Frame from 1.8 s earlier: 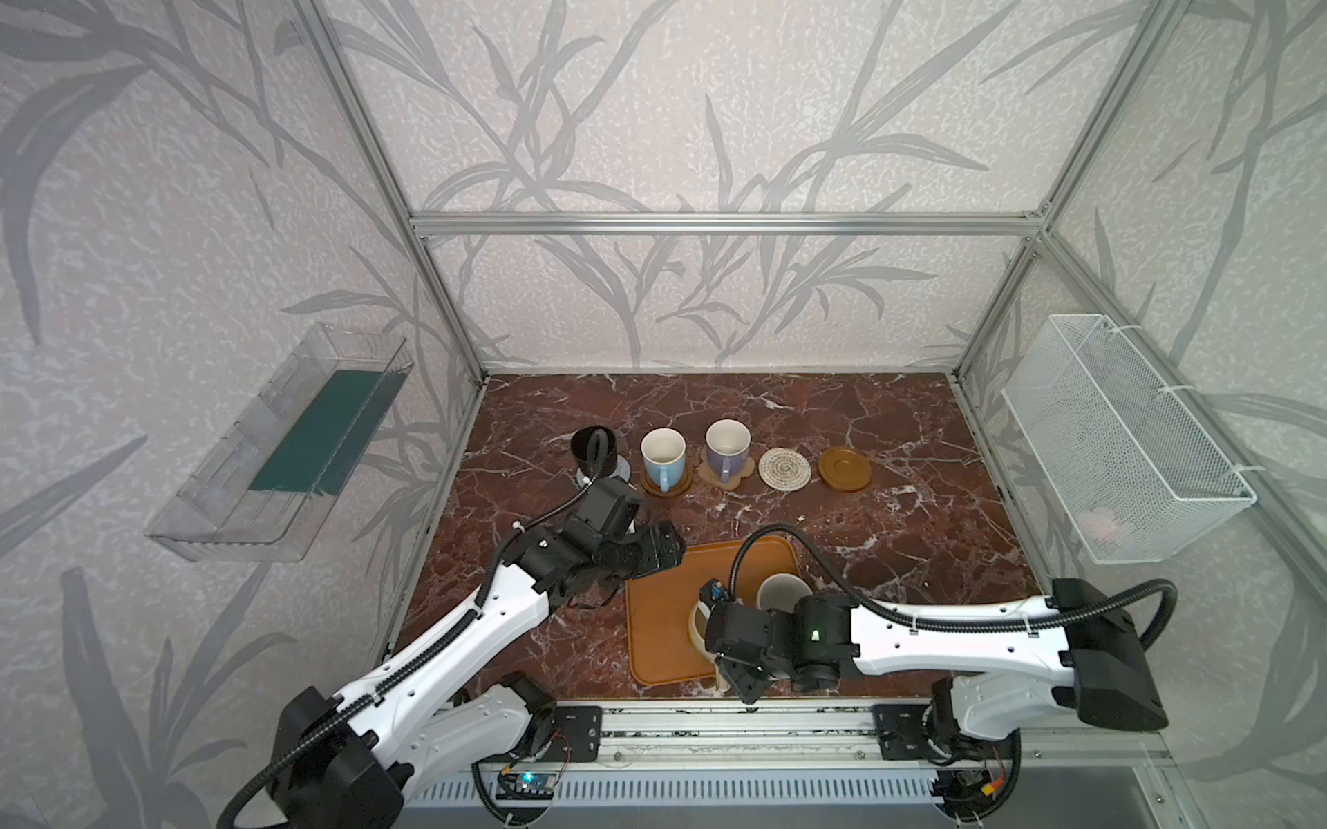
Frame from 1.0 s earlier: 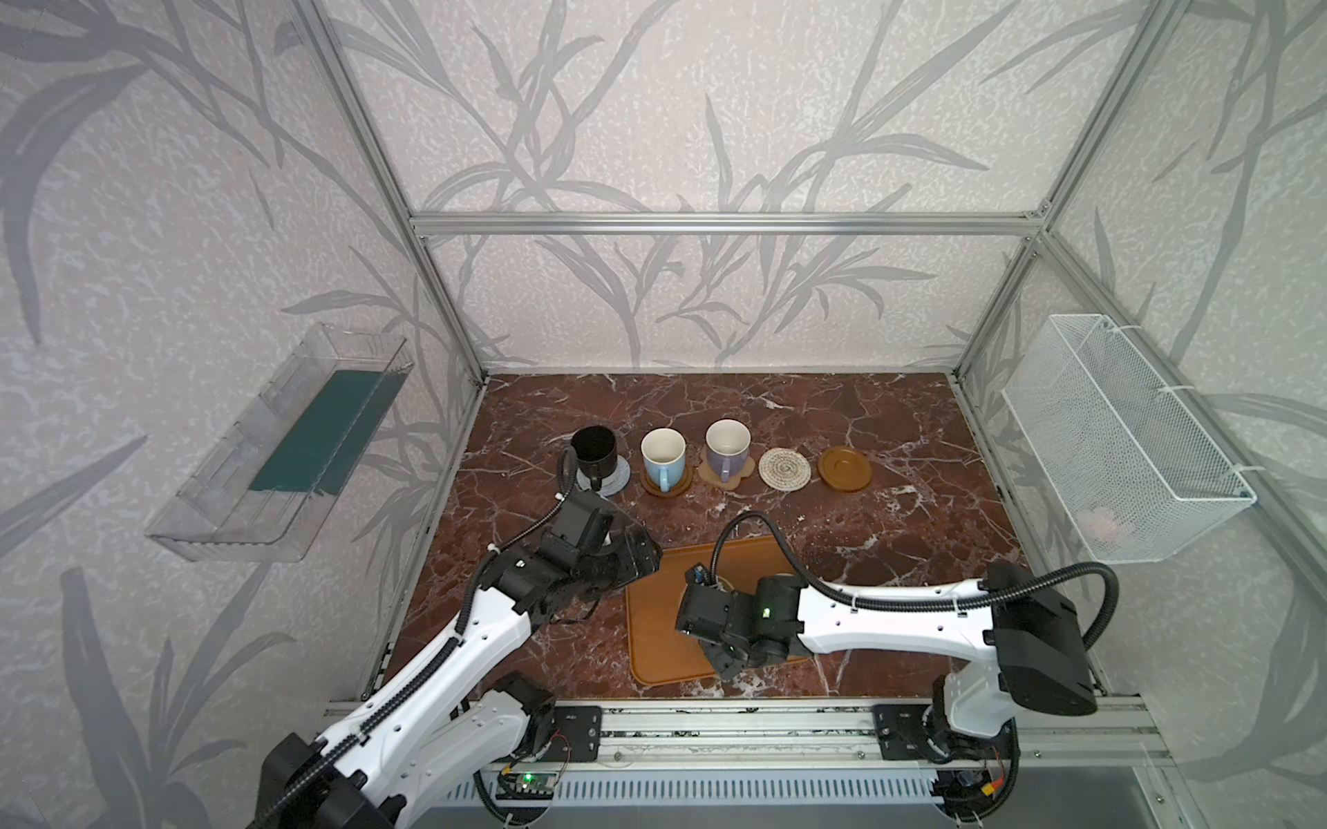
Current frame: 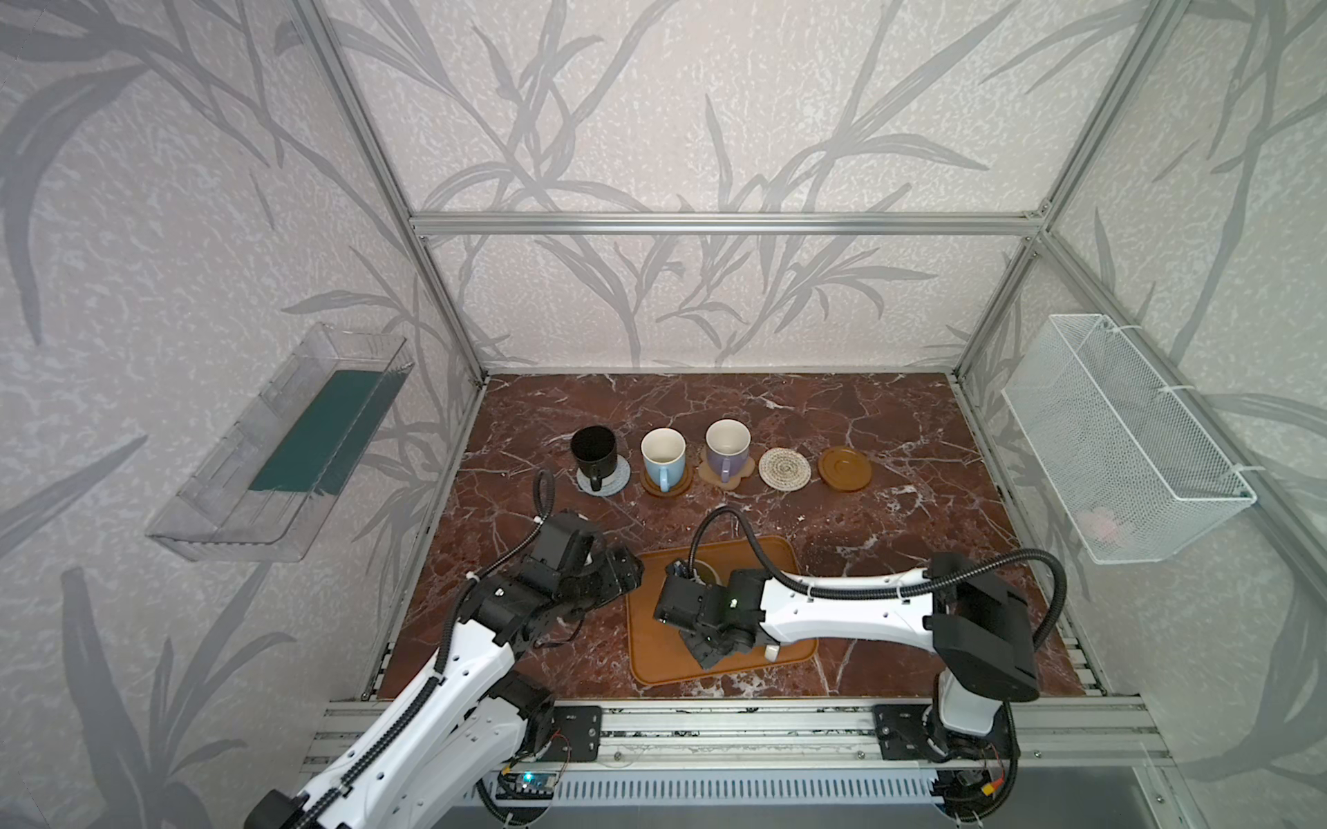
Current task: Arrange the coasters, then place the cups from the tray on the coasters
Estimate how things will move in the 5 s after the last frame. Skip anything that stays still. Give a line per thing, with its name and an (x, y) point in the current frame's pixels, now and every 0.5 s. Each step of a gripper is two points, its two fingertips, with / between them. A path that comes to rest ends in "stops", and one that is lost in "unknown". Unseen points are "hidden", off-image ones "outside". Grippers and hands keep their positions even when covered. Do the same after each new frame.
beige mug: (693, 589) (684, 586) (682, 583) (682, 572) (699, 541) (749, 496) (782, 472) (805, 465) (801, 453) stops
robot's left gripper: (607, 583)/(645, 564) (607, 584)/(645, 565) (610, 582)/(647, 564) (617, 568)/(654, 548) (637, 538)/(669, 521) (656, 508)/(689, 492) (690, 490)/(729, 477) (708, 479)/(747, 466) (723, 464)/(764, 450) (730, 452)/(771, 438) (730, 452)/(770, 437)
robot's right gripper: (702, 638)/(715, 627) (702, 631)/(711, 624) (701, 630)/(709, 623) (699, 615)/(708, 608) (716, 581)/(726, 576) (757, 539)/(767, 536) (788, 511)/(798, 510) (807, 503)/(817, 503) (806, 495)/(815, 495) (793, 477)/(802, 478) (790, 478)/(799, 478)

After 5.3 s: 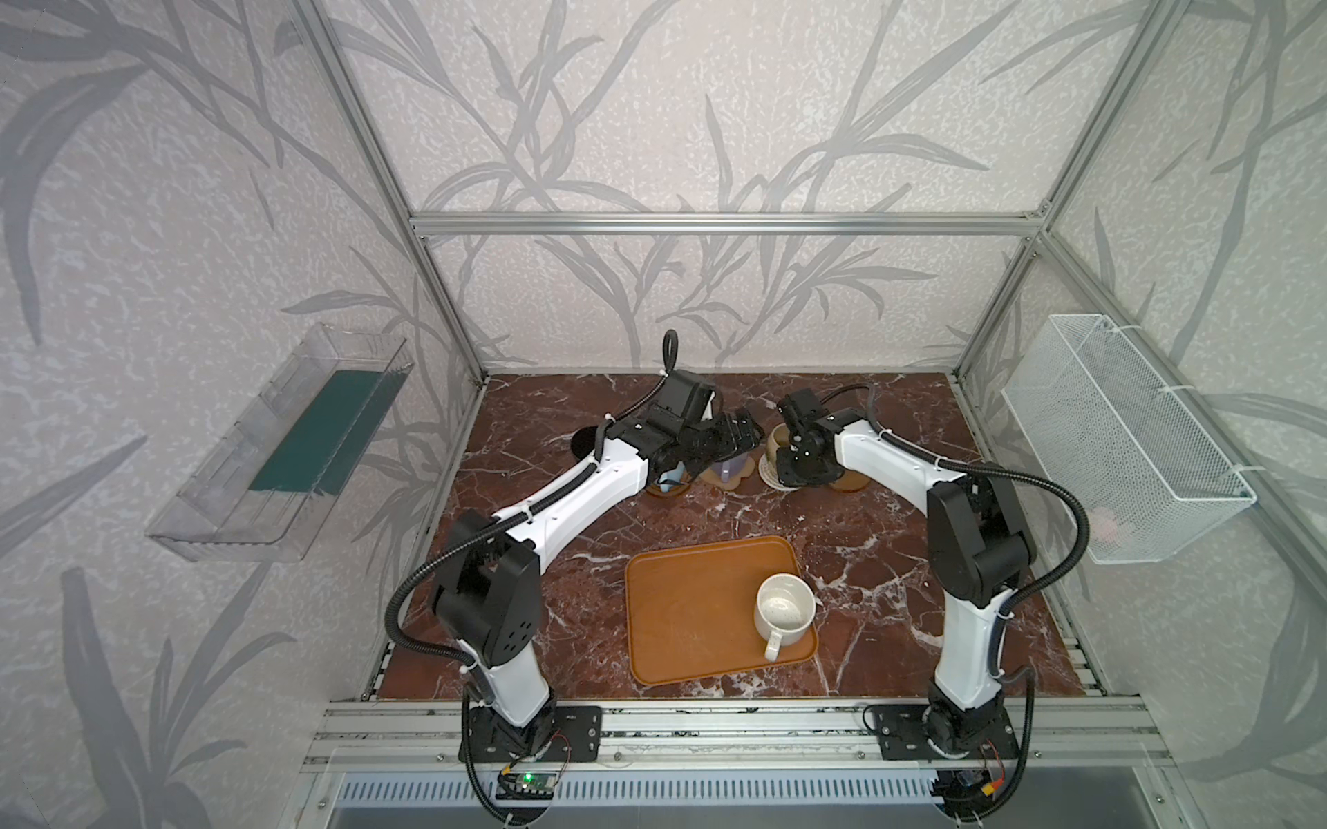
robot's left gripper: (729, 454)/(769, 439) (727, 460)/(767, 444) (727, 459)/(766, 443) (726, 458)/(765, 443) (722, 462)/(763, 447) (719, 470)/(761, 461) (710, 511)/(754, 504) (701, 540)/(745, 531) (700, 544)/(743, 532) stops
robot's right gripper: (789, 479)/(798, 478) (785, 480)/(794, 480) (784, 482)/(793, 482) (784, 486)/(798, 487) (775, 479)/(824, 480) (798, 486)/(849, 484) (787, 570)/(840, 561) (773, 629)/(827, 615) (760, 645)/(816, 632) (777, 649)/(824, 638) (785, 649)/(820, 640)

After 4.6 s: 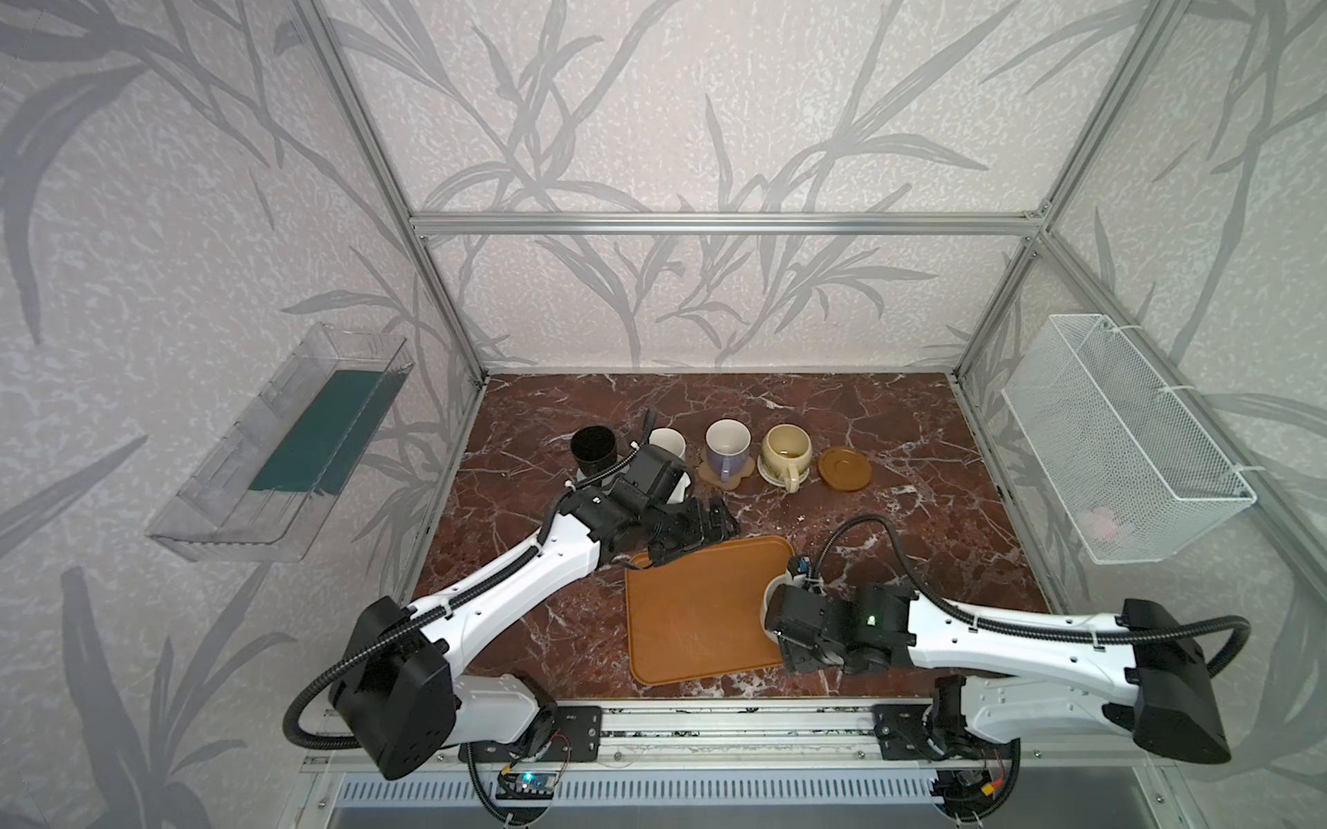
white mug: (790, 609) (791, 609) (792, 609) (791, 607) (790, 604) (788, 601) (785, 593) (782, 578) (792, 552) (805, 518) (816, 497)
robot's left gripper: (699, 548)/(742, 535) (699, 559)/(741, 545) (696, 569)/(736, 553) (697, 570)/(737, 553) (701, 564)/(740, 547) (704, 562)/(742, 543) (706, 559)/(742, 540) (707, 551)/(742, 531) (713, 535)/(749, 516) (731, 520)/(770, 504) (747, 501)/(787, 488)
robot's right gripper: (783, 647)/(823, 638) (786, 649)/(818, 641) (791, 651)/(812, 645) (793, 650)/(809, 645) (796, 645)/(807, 642) (796, 644)/(807, 640) (793, 634)/(804, 630) (792, 617)/(803, 613) (805, 588)/(816, 584) (815, 550)/(826, 547) (826, 528)/(837, 526)

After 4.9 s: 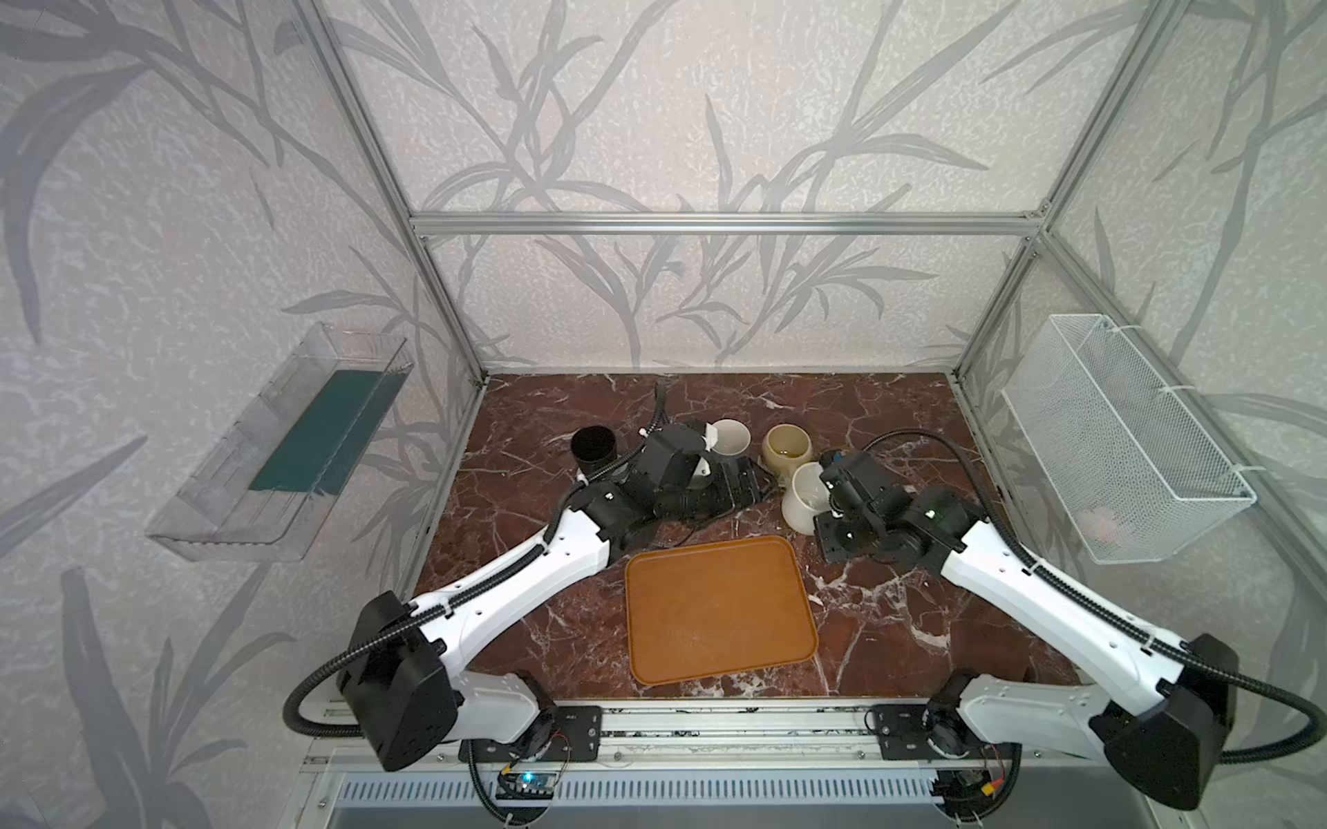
white mug: (811, 499) (831, 489) (849, 478) (852, 465) (854, 456) stops
robot's left gripper: (741, 507)/(779, 494) (760, 491)/(801, 480) (781, 484)/(824, 477) (780, 467)/(826, 461) (780, 460)/(824, 453) (783, 460)/(826, 452) (782, 460)/(826, 452) (783, 460)/(827, 452) (780, 465)/(824, 457) stops
robot's right gripper: (820, 534)/(831, 531) (848, 516)/(859, 514) (852, 508)/(863, 507) (860, 490)/(870, 490) (852, 479)/(862, 479) stops

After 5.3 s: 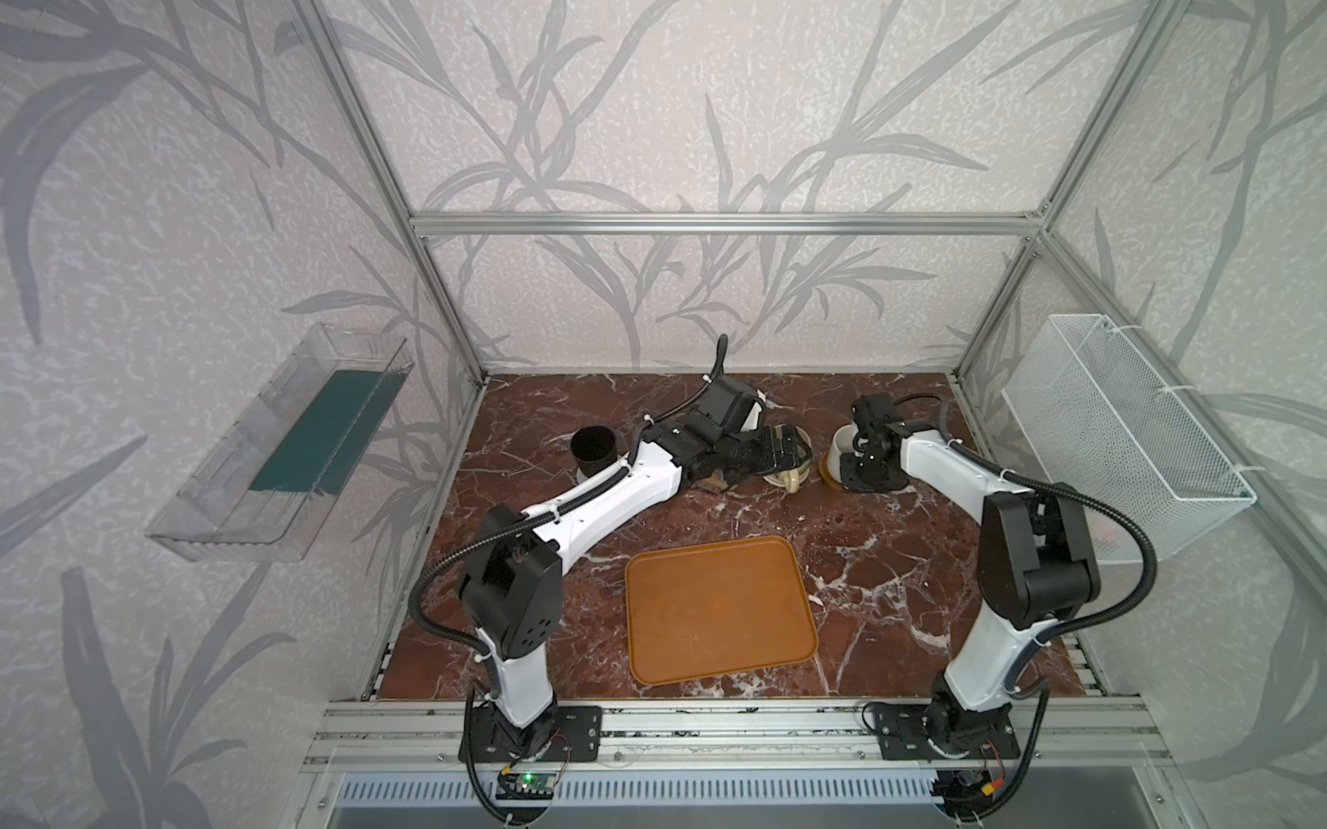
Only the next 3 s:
robot's left gripper: (771, 469)/(814, 461) (741, 464)/(784, 456) (618, 468)/(668, 464) (538, 477)/(591, 470) (509, 492)/(559, 480) (517, 483)/(567, 473) (523, 480)/(572, 473)
robot's right gripper: (850, 484)/(866, 485) (840, 470)/(892, 473) (857, 481)/(908, 484) stops

